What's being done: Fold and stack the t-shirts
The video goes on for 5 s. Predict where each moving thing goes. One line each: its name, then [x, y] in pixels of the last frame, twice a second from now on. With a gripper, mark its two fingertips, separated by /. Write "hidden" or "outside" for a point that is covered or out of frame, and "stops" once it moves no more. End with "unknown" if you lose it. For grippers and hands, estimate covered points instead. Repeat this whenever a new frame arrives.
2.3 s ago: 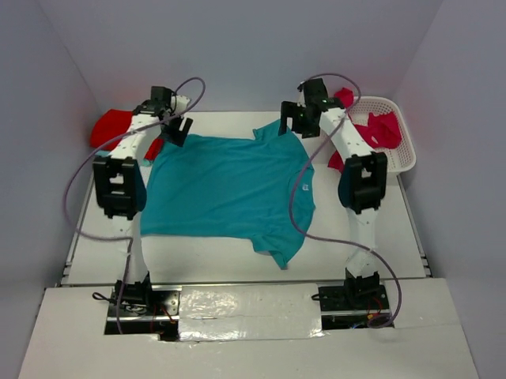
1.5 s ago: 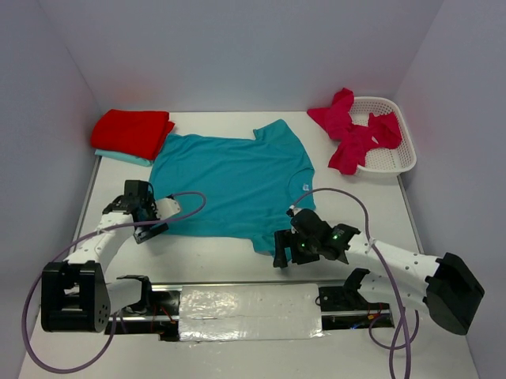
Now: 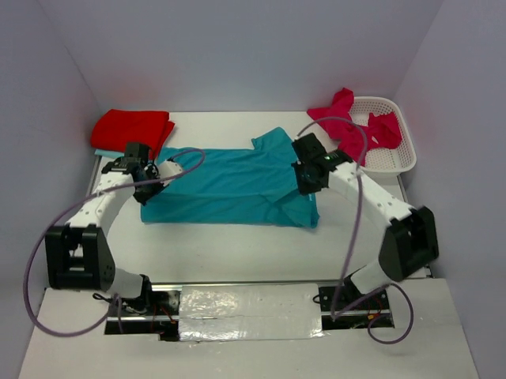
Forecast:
teal t-shirt: [236, 185] [233, 192] [231, 200] [232, 204] [234, 199] [235, 194] [235, 194] [235, 194] [235, 195] [235, 196] [239, 196]
robot's left gripper: [147, 199]/[147, 199] [152, 198]/[152, 198] [142, 224]/[142, 224] [140, 250]/[140, 250] [151, 221]/[151, 221] [151, 217]/[152, 218] [124, 183]/[146, 189] [133, 220]/[155, 223] [146, 226]/[146, 226] [133, 222]/[153, 228] [181, 137]/[193, 145]
robot's right gripper: [306, 192]/[306, 192] [303, 180]/[303, 180] [304, 241]/[304, 241] [308, 271]/[308, 271] [308, 210]/[308, 210] [302, 200]/[305, 199] [305, 188]/[315, 187] [300, 229]/[313, 233] [317, 228]/[317, 228] [311, 224]/[323, 229] [326, 199]/[327, 199]

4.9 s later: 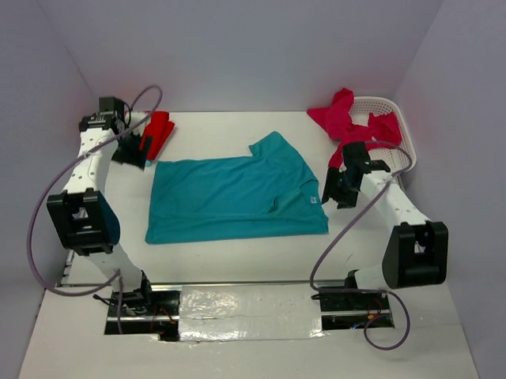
teal t-shirt: [239, 196] [239, 196] [238, 195] [238, 195] [238, 195] [238, 195] [237, 197] [236, 208] [236, 224] stops
robot's left gripper: [125, 164]/[146, 169] [260, 192]/[271, 205] [266, 193]/[277, 206] [262, 196]/[264, 198] [241, 160]/[254, 174] [121, 213]/[144, 218] [138, 234]/[153, 236] [138, 239]/[138, 239] [120, 261]/[140, 269] [68, 152]/[92, 151] [130, 187]/[151, 186]
robot's right gripper: [323, 203]/[337, 207] [303, 214]/[303, 214] [299, 218]/[299, 218] [300, 218]/[300, 218] [302, 202]/[314, 209] [315, 226]/[333, 237] [316, 224]/[321, 227] [320, 242]/[320, 242] [319, 249]/[334, 264] [299, 149]/[323, 156] [272, 157]/[293, 160]

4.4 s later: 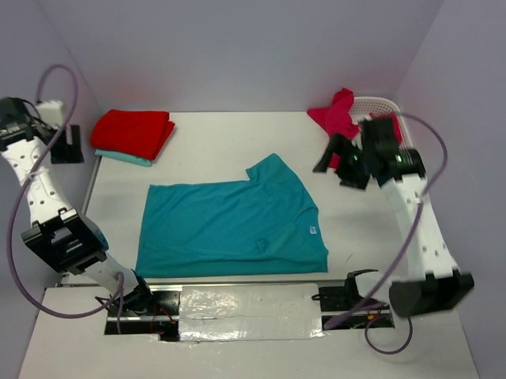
teal t-shirt: [236, 224] [236, 224] [236, 224] [235, 226] [235, 234] [234, 243] [227, 237] stops
robot's left gripper: [59, 161]/[87, 160] [129, 189]/[150, 188] [143, 188]/[162, 189] [157, 191]/[157, 191] [144, 203]/[144, 203] [144, 227]/[144, 227] [138, 177]/[138, 177] [142, 219]/[142, 219] [129, 211]/[143, 231] [135, 197]/[135, 197] [137, 214]/[137, 214]
robot's right gripper: [315, 171]/[339, 183] [276, 153]/[297, 156] [263, 160]/[279, 161] [275, 167]/[275, 167] [300, 216]/[300, 216] [304, 234]/[304, 234] [294, 188]/[294, 188] [300, 227]/[300, 227] [290, 236]/[307, 236] [267, 208]/[267, 208] [260, 230]/[260, 230]

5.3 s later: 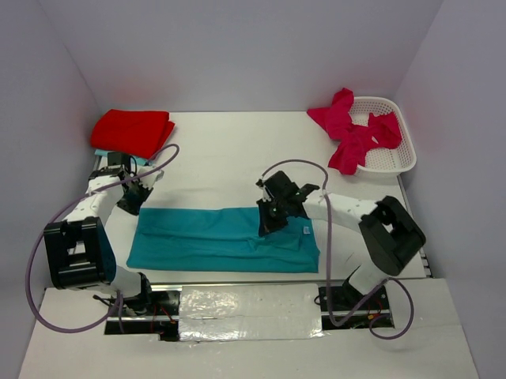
teal t-shirt: [225, 240] [225, 240] [225, 240] [223, 235] [224, 220] [228, 198] [228, 198] [232, 188] [238, 179] stops
robot's left gripper: [137, 213]/[137, 213] [166, 180]/[173, 187] [246, 206]/[251, 216] [134, 207]/[149, 213] [123, 207]/[146, 214] [127, 197]/[149, 204] [134, 211]/[152, 217] [133, 208]/[151, 216] [161, 207]/[161, 231] [162, 195]/[171, 217] [154, 193]/[171, 210]
robot's right gripper: [259, 234]/[259, 234] [268, 238]/[270, 238] [303, 228]/[312, 231] [302, 207]/[315, 211] [289, 161]/[293, 162] [276, 128]/[297, 133] [292, 178]/[303, 185] [293, 159]/[293, 159] [280, 129]/[293, 145] [241, 221]/[258, 229] [218, 235]/[230, 246]

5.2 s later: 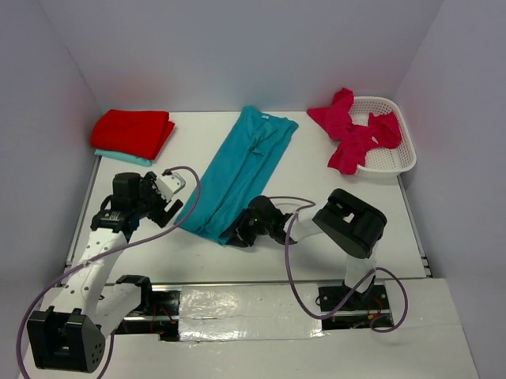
teal t-shirt: [239, 175] [245, 194] [247, 203] [247, 203] [247, 203] [249, 203] [250, 187] [251, 176] [252, 171] stops
robot's left gripper: [157, 193]/[174, 211] [186, 203]/[187, 226] [208, 267]/[188, 279] [222, 260]/[208, 271] [212, 262]/[193, 276] [212, 264]/[212, 264] [217, 213]/[217, 213] [221, 197]/[221, 197] [230, 171]/[230, 171] [222, 162]/[229, 181] [206, 131]/[220, 145]
robot's right gripper: [220, 237]/[225, 242] [244, 260]/[244, 260] [254, 274]/[262, 278] [255, 274]/[263, 278] [254, 273]/[263, 277] [259, 276]/[259, 276] [272, 225]/[272, 225] [275, 204]/[275, 204] [278, 185]/[278, 185] [285, 177]/[294, 183] [257, 175]/[258, 175]

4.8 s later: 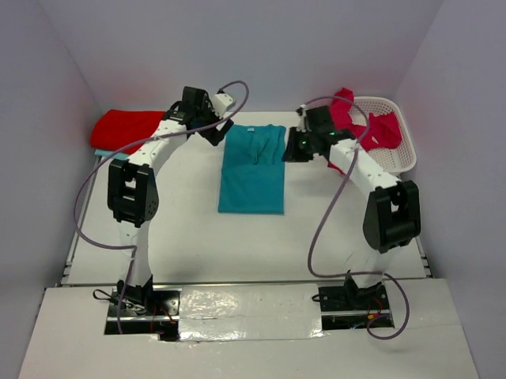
teal t-shirt: [253, 169] [253, 169] [253, 169] [252, 175] [250, 196] [248, 221] [249, 215] [251, 210] [251, 210] [251, 210] [248, 206]
robot's left gripper: [208, 123]/[224, 139] [215, 188]/[216, 208] [226, 196]/[222, 218] [226, 202]/[226, 202] [210, 240]/[210, 240] [216, 209]/[216, 209] [220, 192]/[220, 192] [201, 152]/[215, 167] [214, 164]/[228, 176] [223, 178]/[232, 184] [229, 189]/[229, 189]
robot's right gripper: [282, 160]/[286, 161] [271, 194]/[286, 196] [272, 209]/[284, 214] [277, 213]/[277, 213] [276, 251]/[276, 251] [285, 231]/[285, 231] [287, 203]/[287, 203] [283, 165]/[295, 169] [283, 180]/[295, 181] [277, 188]/[287, 189] [278, 189]/[283, 190]

